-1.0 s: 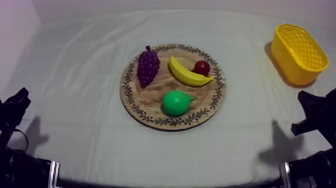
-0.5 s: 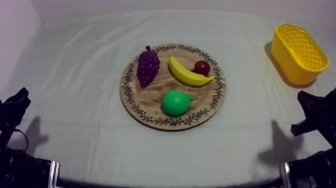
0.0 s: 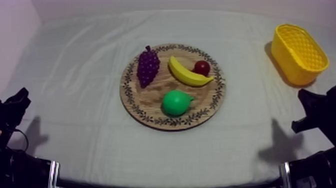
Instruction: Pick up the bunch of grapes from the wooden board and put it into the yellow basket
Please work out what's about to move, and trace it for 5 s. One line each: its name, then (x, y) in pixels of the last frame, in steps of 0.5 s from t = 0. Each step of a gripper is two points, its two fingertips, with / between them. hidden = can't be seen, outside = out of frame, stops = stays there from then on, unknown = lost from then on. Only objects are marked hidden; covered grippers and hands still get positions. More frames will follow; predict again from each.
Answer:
purple bunch of grapes: (148, 67) (148, 67) (148, 67) (148, 67) (148, 67) (148, 67) (148, 67) (148, 67) (146, 68) (146, 69) (171, 44)
robot's right gripper: (306, 97)/(306, 97) (313, 61)/(314, 61) (297, 7)/(297, 7) outside (181, 9)/(181, 9) (161, 21)/(169, 19) (138, 42)/(175, 34) (138, 57)/(170, 48) (138, 64)/(168, 56) (143, 63)/(166, 56) (163, 41)/(188, 34)

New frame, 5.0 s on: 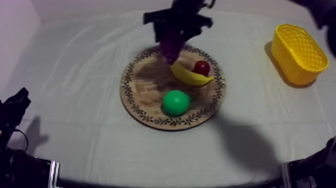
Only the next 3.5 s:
purple bunch of grapes: (171, 44) (251, 12) (300, 24) (298, 51) (296, 56) stops
robot's right gripper: (163, 41)/(188, 34) (242, 9)/(265, 10) (294, 21)/(314, 28) (295, 28)/(322, 36) (304, 30)/(321, 34) (320, 52)/(322, 52) (306, 99)/(306, 99) (308, 98)/(309, 98)

